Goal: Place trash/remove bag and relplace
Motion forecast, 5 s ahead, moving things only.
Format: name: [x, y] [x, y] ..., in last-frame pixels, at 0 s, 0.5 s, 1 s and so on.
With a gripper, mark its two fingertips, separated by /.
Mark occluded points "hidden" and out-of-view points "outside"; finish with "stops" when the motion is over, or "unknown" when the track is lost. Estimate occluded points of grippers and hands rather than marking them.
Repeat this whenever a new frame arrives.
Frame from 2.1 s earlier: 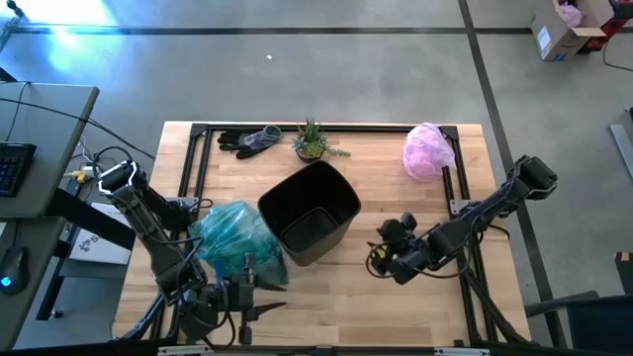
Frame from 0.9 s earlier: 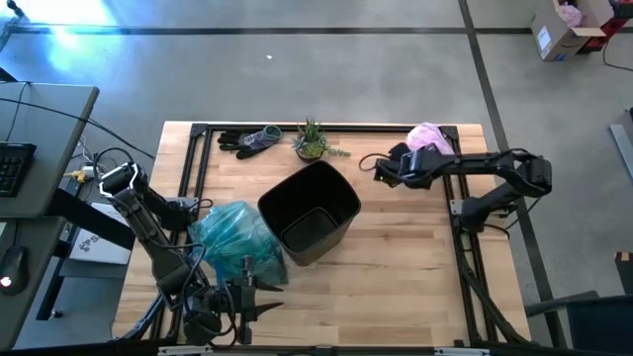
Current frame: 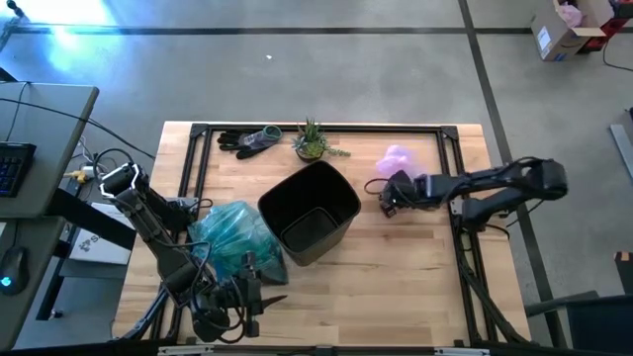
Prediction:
pink trash bag: [400, 170] [387, 168] [372, 230] [360, 281] [358, 281] [349, 276] [339, 268] [322, 244] [305, 220] [304, 212] [314, 207]
robot's left gripper: [286, 286]/[287, 296] [287, 282]/[288, 292] [299, 297]/[298, 309] [311, 274]/[311, 298] [313, 264]/[315, 292] [327, 252]/[328, 275] [312, 265]/[312, 265] [265, 232]/[265, 232] [261, 229]/[261, 229] [272, 227]/[272, 227] [270, 220]/[270, 220]
robot's right gripper: [398, 194]/[398, 194] [386, 191]/[386, 191] [389, 262]/[389, 262] [387, 315]/[387, 315] [383, 311]/[383, 311] [361, 313]/[361, 313] [353, 300]/[353, 300] [358, 227]/[358, 227] [333, 209]/[333, 209] [333, 226]/[334, 213] [353, 228]/[357, 206]

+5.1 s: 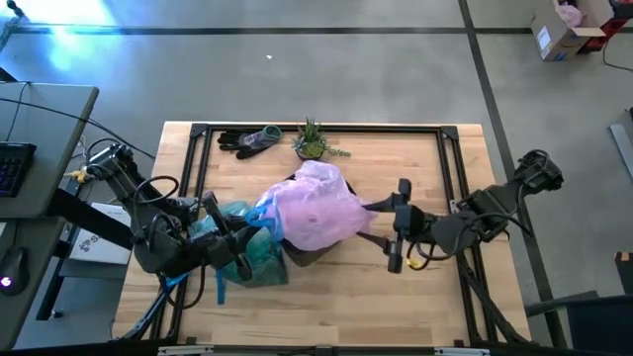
pink trash bag: [315, 207] [307, 202] [295, 199] [301, 202] [308, 204] [310, 199] [308, 200] [305, 204] [302, 207] [308, 208] [313, 210]
robot's left gripper: [269, 219]/[269, 219] [266, 213]/[266, 213] [261, 200]/[261, 200] [267, 205]/[267, 205] [267, 204]/[267, 204] [265, 198]/[265, 198] [269, 188]/[269, 188] [274, 199]/[274, 199] [277, 209]/[277, 209] [290, 220]/[290, 220] [304, 223]/[304, 223]
robot's right gripper: [354, 231]/[358, 209] [350, 217]/[355, 196] [319, 204]/[320, 203] [332, 203]/[335, 192] [350, 220]/[353, 199] [368, 231]/[371, 207] [355, 235]/[355, 225] [324, 216]/[324, 216] [333, 245]/[333, 245] [347, 274]/[346, 271] [340, 270]/[336, 244]

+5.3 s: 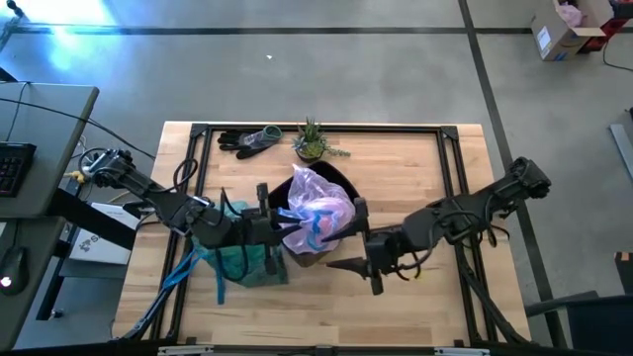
pink trash bag: [316, 211] [317, 210] [317, 210] [319, 208] [321, 208] [323, 208] [329, 206] [327, 205] [327, 204] stops
robot's left gripper: [309, 223]/[309, 223] [311, 234]/[311, 234] [304, 218]/[304, 220] [296, 234]/[295, 253] [302, 214]/[303, 230] [296, 244]/[296, 245] [289, 266]/[289, 266] [299, 257]/[299, 267] [305, 235]/[303, 249] [301, 251]/[300, 252] [304, 255]/[304, 257]
robot's right gripper: [327, 264]/[322, 242] [326, 235]/[325, 221] [333, 221]/[333, 221] [343, 221]/[343, 221] [343, 228]/[343, 228] [350, 222]/[350, 222] [370, 205]/[370, 205] [366, 208]/[366, 208] [364, 208]/[364, 208] [372, 206]/[372, 206] [371, 206]/[371, 206]

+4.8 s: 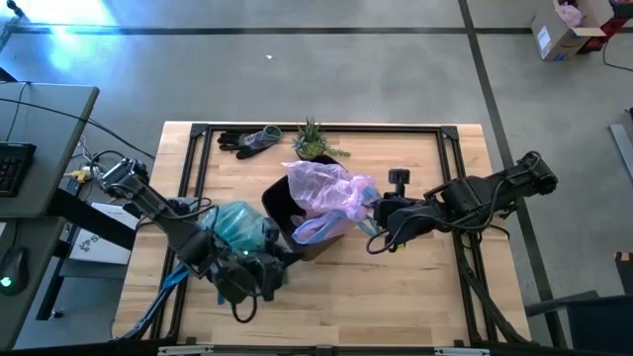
pink trash bag: [330, 201] [330, 201] [329, 199] [330, 196] [332, 195] [333, 195] [333, 195] [332, 192] [331, 190] [331, 186] [327, 185]
robot's left gripper: [303, 256]/[303, 256] [303, 247]/[303, 255] [305, 233]/[304, 244] [305, 235]/[305, 236] [299, 254]/[299, 254] [307, 234]/[307, 234] [309, 195]/[312, 211] [310, 209]/[310, 222] [309, 200]/[309, 200] [285, 186]/[285, 186] [266, 185]/[266, 185]
robot's right gripper: [371, 205]/[371, 205] [370, 207]/[370, 207] [369, 208]/[369, 208] [367, 208]/[367, 208] [373, 206]/[373, 206] [373, 210]/[373, 210] [371, 210]/[371, 210] [369, 211]/[369, 211] [369, 211]/[369, 211] [372, 211]/[372, 211] [371, 218]/[371, 218]

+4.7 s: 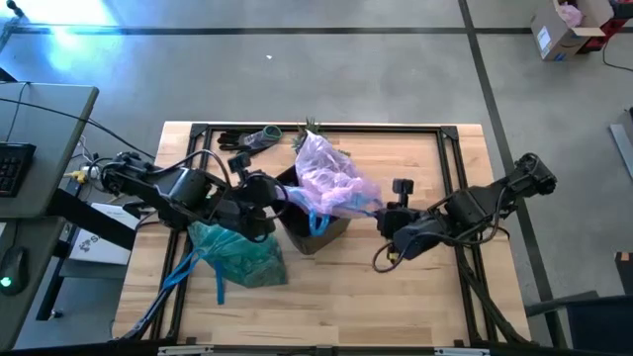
pink trash bag: [330, 184] [324, 185] [324, 191] [323, 198] [323, 201] [323, 201] [323, 203] stops
robot's left gripper: [277, 183]/[277, 183] [261, 190]/[261, 190] [257, 204]/[257, 204] [258, 210]/[258, 210] [259, 211]/[259, 211] [259, 213]/[259, 213] [262, 216]/[262, 216] stops
robot's right gripper: [373, 214]/[373, 214] [368, 218]/[368, 218] [368, 225]/[368, 223] [368, 254]/[367, 241] [377, 240]/[382, 222] [343, 153]/[343, 151] [315, 167]/[315, 167] [316, 191]/[316, 191] [313, 186]/[313, 186] [332, 170]/[332, 169] [336, 219]/[334, 199]

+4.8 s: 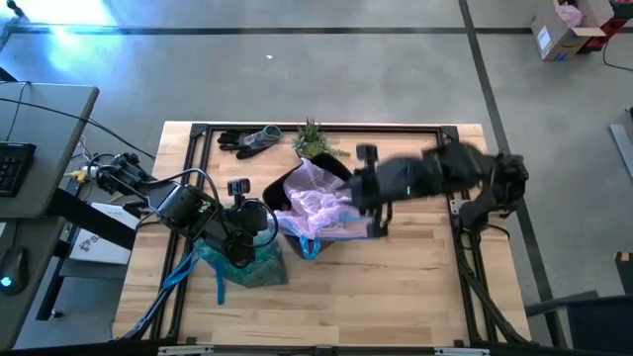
pink trash bag: [320, 206] [320, 206] [319, 205] [321, 203] [326, 193] [324, 184] [317, 185] [313, 188] [312, 193] [315, 198] [324, 197]
robot's left gripper: [267, 217]/[267, 217] [267, 218]/[267, 218] [267, 218]/[267, 218] [267, 219]/[267, 219] [270, 218]/[270, 218] [276, 201]/[276, 201] [257, 194]/[257, 194] [248, 198]/[248, 198] [248, 202]/[248, 202] [261, 212]/[261, 212] [273, 210]/[273, 210]
robot's right gripper: [338, 200]/[337, 192] [333, 231]/[331, 206] [328, 220]/[326, 199] [330, 220]/[330, 219] [329, 176]/[329, 176] [328, 148]/[328, 148] [326, 149]/[326, 149] [326, 145]/[326, 145] [327, 161]/[327, 161] [328, 166]/[328, 166] [334, 158]/[334, 158]

